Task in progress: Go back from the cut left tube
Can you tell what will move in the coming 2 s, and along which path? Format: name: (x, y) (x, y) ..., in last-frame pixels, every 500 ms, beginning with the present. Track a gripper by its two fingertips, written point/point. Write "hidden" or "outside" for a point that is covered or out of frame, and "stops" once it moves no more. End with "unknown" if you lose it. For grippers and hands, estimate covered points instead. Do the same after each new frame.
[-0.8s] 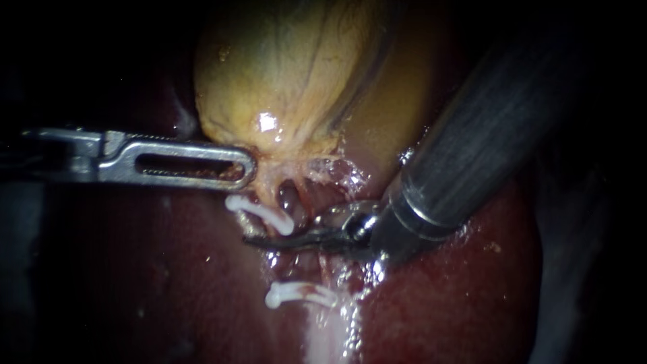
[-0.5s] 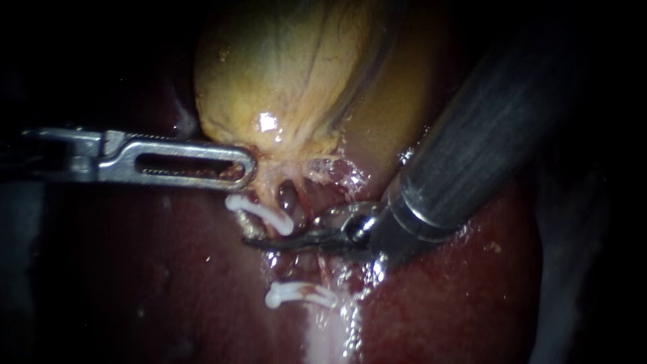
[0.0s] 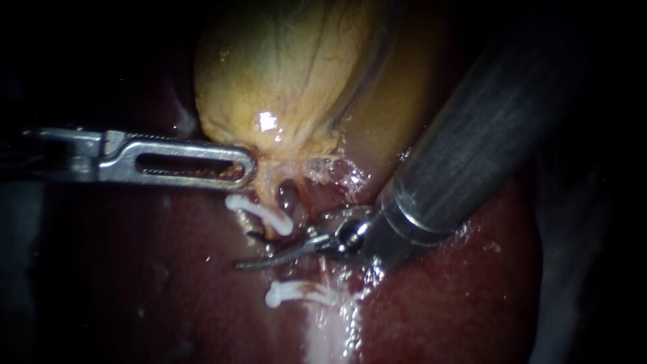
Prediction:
white surgical clip: (260, 214) (260, 214) (260, 214) (261, 215) (281, 221)
left gripper (forceps): (255, 168)/(252, 174) (255, 168)/(252, 174) (255, 168)/(252, 174) (256, 169)/(253, 176) (288, 181)/(285, 187)
right gripper (scissors): (248, 234)/(235, 266) (256, 288)/(251, 297) (314, 246)/(320, 290) (372, 200)/(382, 257) (387, 188)/(399, 248)

